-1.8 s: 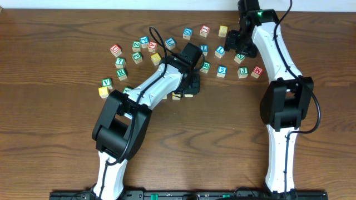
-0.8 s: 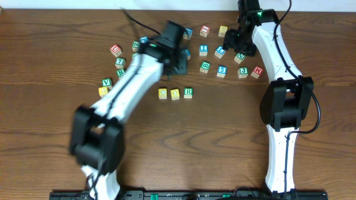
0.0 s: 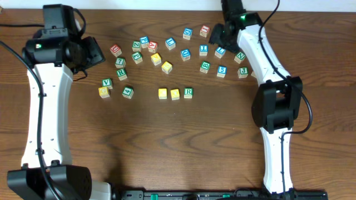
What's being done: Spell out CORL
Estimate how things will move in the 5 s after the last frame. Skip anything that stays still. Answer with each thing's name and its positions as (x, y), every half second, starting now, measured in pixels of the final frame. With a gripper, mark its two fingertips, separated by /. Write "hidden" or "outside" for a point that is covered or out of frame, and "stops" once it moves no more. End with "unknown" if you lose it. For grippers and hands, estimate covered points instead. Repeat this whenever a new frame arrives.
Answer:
robot's right gripper: (213, 40)/(227, 46) (214, 47)/(225, 52) (215, 50)/(223, 53) (216, 51)/(222, 53) (223, 41)/(230, 43) (219, 40)/(229, 43) (215, 47)/(227, 49) (215, 52)/(225, 53) (217, 52)/(223, 53) (219, 49)/(224, 49) (220, 51)/(226, 51)

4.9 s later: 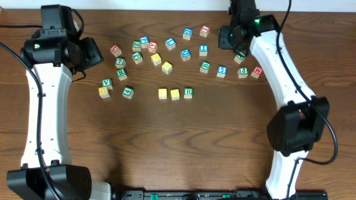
blue L block: hidden hidden (204, 86) (200, 88) (200, 88) (200, 90) stops
robot's left gripper: (79, 62)/(97, 55) (79, 61)/(96, 54) (79, 61)/(96, 54) (79, 61)/(96, 54) (79, 61)/(96, 54) (79, 61)/(96, 54) (79, 61)/(96, 54) (107, 73)/(113, 71) (132, 83)/(133, 83) (139, 88)/(140, 88) (146, 93)/(147, 93)
robot's right gripper: (222, 44)/(228, 44) (205, 71)/(210, 71) (200, 85)/(205, 84) (196, 88)/(202, 87) (196, 88)/(202, 87) (195, 91)/(204, 91) (195, 89)/(205, 88) (205, 81)/(212, 81) (210, 91)/(212, 91) (208, 92)/(210, 92) (207, 92)/(210, 92)

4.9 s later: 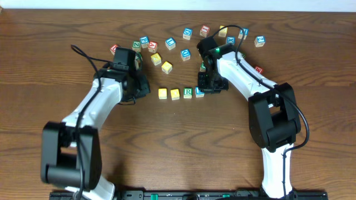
yellow C block: (162, 94) (162, 94) (163, 94) (165, 93) (168, 92) (172, 91) stops
robot's left gripper: (144, 91)/(145, 91) (153, 92)/(154, 92) (154, 95)/(155, 95) (158, 95)/(159, 95) (162, 94)/(163, 94) (167, 92)/(168, 92) (167, 92)/(168, 92) (167, 95)/(168, 95) (162, 84)/(163, 84) (92, 62)/(93, 61) (90, 72)/(91, 72)
robot's right gripper: (207, 92)/(210, 92) (206, 91)/(209, 91) (205, 91)/(208, 91) (203, 94)/(207, 94) (202, 92)/(205, 93) (202, 92)/(205, 93) (201, 90)/(205, 90) (201, 89)/(206, 89) (203, 83)/(207, 83) (186, 71)/(190, 71) (166, 73)/(166, 73)

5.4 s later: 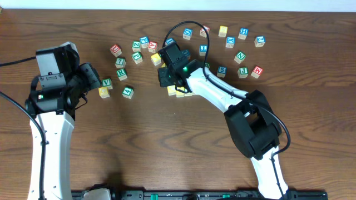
yellow C block: (172, 90) (172, 90) (172, 90) (172, 91) (172, 91) (172, 91) (174, 91) (175, 90) (178, 91) (181, 93) (181, 93)
yellow O block: (180, 92) (180, 92) (180, 92) (180, 92) (180, 92) (181, 92) (182, 92) (183, 92) (186, 92) (189, 93) (189, 93)
green R block: (188, 91) hidden hidden hidden hidden hidden hidden hidden (194, 92) (196, 92) (197, 91)
robot's right gripper: (165, 77)/(165, 77) (162, 83)/(162, 83) (166, 83)/(166, 83) (167, 83)/(167, 83) (166, 83)/(166, 83) (165, 86)/(165, 86) (167, 86)/(167, 86) (170, 83)/(170, 83) (170, 85)/(170, 85) (174, 96)/(174, 96) (175, 92)/(175, 92)

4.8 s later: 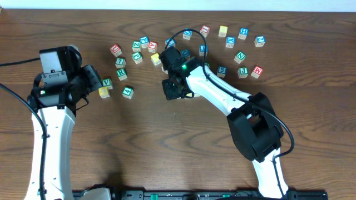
robot's left gripper: (92, 77)/(93, 76) (92, 77)/(93, 76) (92, 77)/(93, 77) (123, 82)/(124, 82) (146, 80)/(147, 80) (147, 80)/(148, 80) (144, 79)/(145, 79) (135, 72)/(136, 72) (101, 70)/(101, 70) stops
robot's right gripper: (173, 93)/(173, 93) (176, 90)/(176, 90) (193, 71)/(193, 71) (216, 81)/(216, 81) (214, 86)/(214, 86) (210, 90)/(210, 90) (207, 92)/(207, 92) (208, 86)/(209, 86) (186, 90)/(186, 90) (181, 101)/(181, 101) (184, 100)/(184, 100)

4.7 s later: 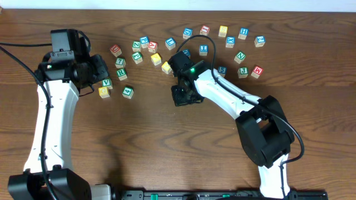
robot's right gripper: (182, 102)/(182, 102) (185, 100)/(185, 100) (186, 99)/(186, 99) (185, 98)/(185, 98) (185, 98)/(185, 98) (185, 97)/(185, 97) (186, 96)/(186, 96) (193, 102)/(193, 102) (195, 99)/(195, 99) (194, 97)/(194, 97) (194, 95)/(194, 95)

